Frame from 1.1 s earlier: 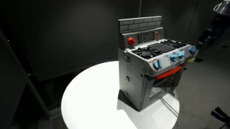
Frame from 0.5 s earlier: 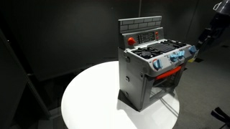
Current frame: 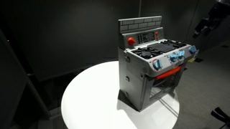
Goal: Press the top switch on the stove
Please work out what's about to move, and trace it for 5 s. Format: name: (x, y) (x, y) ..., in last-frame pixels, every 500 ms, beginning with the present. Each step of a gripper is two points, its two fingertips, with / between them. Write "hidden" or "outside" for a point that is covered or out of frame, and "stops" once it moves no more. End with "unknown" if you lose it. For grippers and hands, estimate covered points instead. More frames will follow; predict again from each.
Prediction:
black two-finger gripper: (194, 38)/(205, 35) (183, 29)/(194, 28) (169, 30)/(180, 28) (166, 31)/(177, 30) (162, 33)/(174, 32) (161, 33)/(173, 32) (161, 33)/(173, 32) (157, 36)/(169, 35) (157, 35)/(169, 35) (164, 34)/(175, 32) (176, 34)/(188, 31)

